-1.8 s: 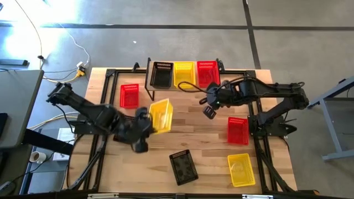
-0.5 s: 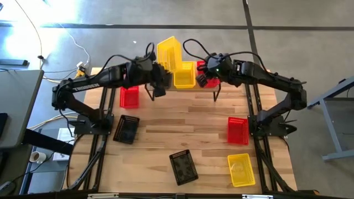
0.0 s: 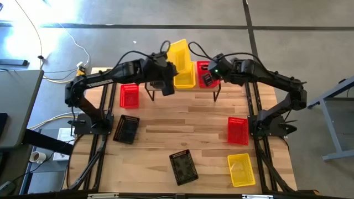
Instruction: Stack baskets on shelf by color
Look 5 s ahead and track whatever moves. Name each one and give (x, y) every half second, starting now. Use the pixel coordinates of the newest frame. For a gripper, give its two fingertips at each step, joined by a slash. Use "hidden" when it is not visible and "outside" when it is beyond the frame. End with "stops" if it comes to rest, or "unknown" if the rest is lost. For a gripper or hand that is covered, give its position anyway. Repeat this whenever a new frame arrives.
yellow plastic basket: (178, 57) (183, 67) (183, 69) (183, 70) (182, 70) (183, 71) (184, 75) stops
robot's left gripper: (178, 73)/(178, 73) (181, 81)/(181, 81) (180, 83)/(180, 83) (180, 83)/(180, 83) (180, 82)/(180, 82) (180, 81)/(180, 83) (182, 79)/(182, 83) (176, 70)/(176, 74) (158, 78)/(159, 82) (147, 96)/(148, 99) (147, 106)/(147, 110)
robot's right gripper: (213, 70)/(214, 69) (217, 72)/(219, 72) (217, 73)/(219, 72) (217, 73)/(219, 72) (216, 73)/(218, 73) (216, 73)/(218, 73) (216, 73)/(218, 73) (212, 83)/(214, 82) (211, 101)/(212, 100) (212, 121)/(213, 120) (218, 147)/(219, 145)

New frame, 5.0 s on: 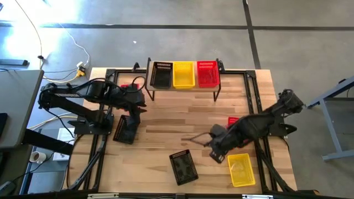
black plastic basket: (184, 167) (184, 167) (184, 167) (184, 167) (184, 167) (184, 167) (174, 152) (162, 136) (159, 128) (154, 125) (150, 123)
robot's left gripper: (147, 106)/(147, 110) (146, 112)/(146, 116) (146, 116)/(147, 120) (147, 122)/(147, 126) (144, 125)/(144, 130) (143, 125)/(143, 132) (142, 129)/(141, 136) (145, 133)/(144, 141) (150, 135)/(148, 142) (151, 139)/(149, 147) (149, 138)/(148, 145)
robot's right gripper: (218, 149)/(220, 147) (226, 159)/(228, 157) (203, 159)/(204, 158) (193, 159)/(196, 157) (190, 161)/(194, 158) (190, 155)/(190, 155) (179, 144)/(179, 144) (170, 126)/(170, 126) (167, 118)/(167, 118) (162, 116)/(162, 116) (160, 113)/(160, 113)

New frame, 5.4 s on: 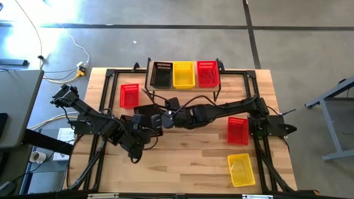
black plastic basket: (148, 121) (150, 118) (157, 119) (158, 99) (160, 78) (161, 71) (162, 71) (162, 71) stops
robot's left gripper: (150, 133)/(149, 139) (150, 134)/(150, 135) (151, 132)/(151, 132) (153, 117)/(153, 117) (156, 91)/(156, 91) (156, 82)/(156, 82) (157, 82)/(157, 82) (157, 80)/(157, 81) (157, 80)/(157, 81) (157, 77)/(157, 83) (154, 73)/(155, 81)
robot's right gripper: (158, 112)/(158, 112) (159, 112)/(159, 112) (167, 107)/(171, 105) (177, 93)/(181, 90) (183, 79)/(186, 75) (188, 66)/(192, 62) (190, 62)/(193, 59) (193, 59)/(197, 55) (197, 55)/(200, 51) (198, 52)/(202, 48) (197, 58)/(200, 54)

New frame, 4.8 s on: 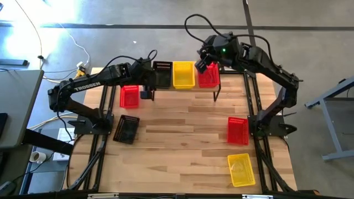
red plastic basket: (238, 131) (238, 131) (238, 131) (238, 131) (238, 131) (238, 131) (235, 132) (227, 134) (218, 136) (204, 123) (200, 90)
robot's left gripper: (156, 76)/(157, 83) (151, 70)/(152, 78) (146, 70)/(148, 77) (145, 73)/(146, 81) (145, 73)/(146, 81) (144, 73)/(147, 81) (144, 73)/(147, 81) (145, 74)/(147, 81) (148, 76)/(151, 83) stops
robot's right gripper: (198, 52)/(202, 48) (205, 73)/(208, 70) (210, 102)/(213, 98) (222, 130)/(225, 127) (233, 141)/(235, 138) (237, 146)/(239, 142) (239, 147)/(240, 144) (231, 148)/(231, 148) (218, 147)/(218, 147) (206, 133)/(206, 133) (205, 103)/(205, 103)

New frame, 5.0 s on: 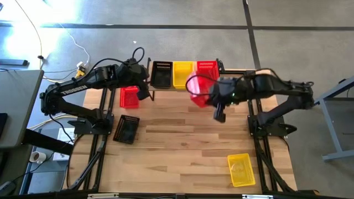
red plastic basket: (200, 90) (206, 74) (210, 67) (209, 69) (208, 71) stops
robot's left gripper: (148, 75)/(151, 81) (148, 75)/(151, 81) (148, 75)/(151, 81) (148, 75)/(151, 81) (148, 75)/(151, 81) (148, 75)/(151, 81) (144, 94)/(146, 100) (136, 119)/(136, 126) (131, 130)/(130, 138) (127, 138)/(126, 145) (124, 139)/(123, 146)
robot's right gripper: (205, 103)/(205, 103) (216, 77)/(216, 77) (216, 79)/(216, 79) (214, 82)/(214, 82) (214, 81)/(214, 81) (214, 82)/(214, 79) (210, 75)/(212, 71) (208, 71)/(210, 68) (204, 83)/(206, 79) (202, 94)/(204, 90) (202, 95)/(204, 91)

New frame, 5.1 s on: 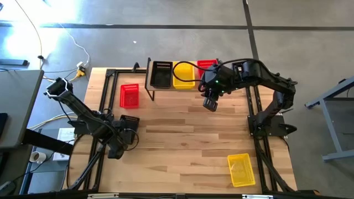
black plastic basket: (127, 129) (127, 129) (128, 132) (142, 126) (152, 110) (152, 76) (157, 60) (160, 60) (161, 66) (161, 70) (161, 71)
robot's left gripper: (123, 139)/(122, 146) (122, 139)/(121, 144) (125, 146)/(125, 146) (136, 145)/(136, 145) (145, 123)/(145, 123) (148, 91)/(148, 91) (152, 75)/(152, 75) (155, 72)/(155, 72) (157, 77)/(157, 77) (157, 80)/(157, 80) (157, 81)/(157, 81)
robot's right gripper: (202, 95)/(204, 91) (202, 95)/(204, 91) (202, 95)/(204, 91) (202, 93)/(204, 89) (203, 87)/(205, 83) (206, 76)/(208, 73) (209, 70)/(211, 67) stops

